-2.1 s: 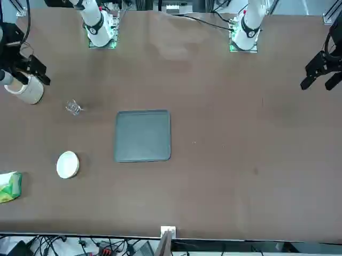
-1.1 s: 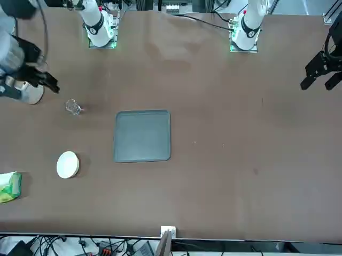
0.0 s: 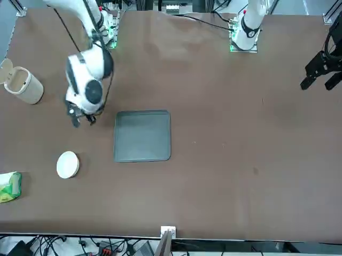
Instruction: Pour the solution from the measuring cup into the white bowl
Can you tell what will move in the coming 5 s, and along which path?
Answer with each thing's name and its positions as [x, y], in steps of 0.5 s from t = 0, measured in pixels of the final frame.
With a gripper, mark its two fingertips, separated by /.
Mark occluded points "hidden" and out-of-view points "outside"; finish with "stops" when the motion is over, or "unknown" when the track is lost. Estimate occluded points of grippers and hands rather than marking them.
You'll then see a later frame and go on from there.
clear measuring cup: hidden [74, 108] [74, 108] [74, 108] [74, 108] [73, 107] [73, 107] [70, 114] [67, 127] [67, 139] [67, 145]
left gripper: [81, 108]/[92, 123] [85, 110]/[90, 128] [82, 109]/[84, 126] [79, 106]/[78, 123] [77, 104]/[75, 120] [77, 104]/[74, 117] [77, 103]/[72, 115] [74, 110]/[70, 122] [71, 122]/[70, 136] [69, 134]/[72, 147] [68, 142]/[74, 155]

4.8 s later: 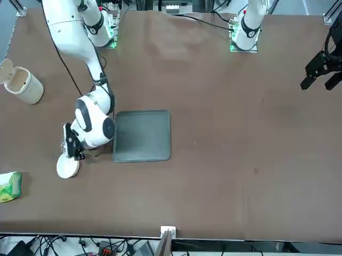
clear measuring cup: [67, 145] hidden hidden hidden [68, 154] [67, 154] [67, 155] [65, 156] [63, 158] [62, 158] [58, 156]
left gripper: [68, 140]/[73, 153] [68, 145]/[75, 158] [69, 147]/[76, 161] [71, 148]/[75, 163] [69, 149]/[72, 163] [66, 147]/[70, 162] [67, 147]/[71, 163] [66, 148]/[67, 165] [66, 149]/[66, 166] [66, 150]/[66, 167] [59, 148]/[61, 166]

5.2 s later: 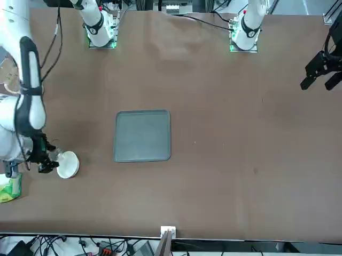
clear measuring cup: [56, 155] [50, 149] hidden hidden hidden hidden [60, 96] [64, 101] [69, 105] [71, 106] [72, 107]
left gripper: [56, 148]/[58, 165] [49, 143]/[50, 158] [47, 124]/[49, 140] [46, 106]/[49, 121] [47, 91]/[50, 107] [58, 90]/[56, 104] [64, 92]/[60, 105] [67, 97]/[62, 110] [72, 100]/[66, 112] [74, 100]/[68, 114] [78, 101]/[72, 117]

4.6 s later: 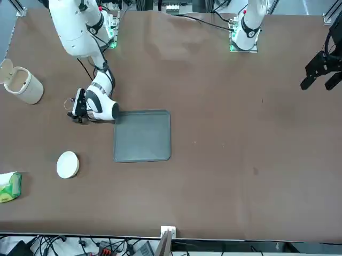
left gripper: [75, 100]/[68, 114] [79, 101]/[74, 118] [87, 108]/[87, 126] [86, 107]/[87, 125] [85, 107]/[87, 125] [84, 107]/[87, 124] [83, 106]/[87, 124] [82, 106]/[87, 123] [81, 106]/[87, 122] stops

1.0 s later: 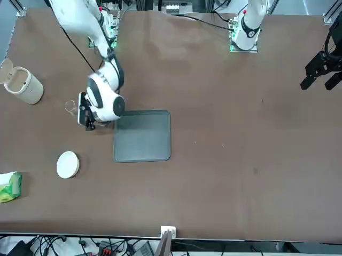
left gripper: [87, 108]/[87, 126] [86, 107]/[87, 125] [85, 107]/[87, 125] [84, 107]/[87, 124] [83, 106]/[87, 124] [82, 106]/[87, 123] [81, 106]/[87, 122] [81, 105]/[87, 122] [80, 105]/[87, 121] stops

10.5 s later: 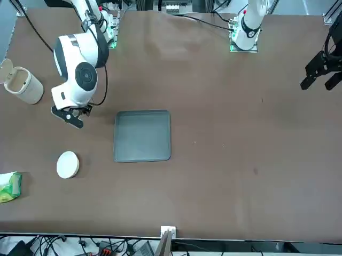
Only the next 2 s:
left gripper: [68, 100]/[87, 114] [60, 99]/[79, 112] [52, 99]/[72, 110] [54, 100]/[76, 110] [60, 108]/[84, 116]

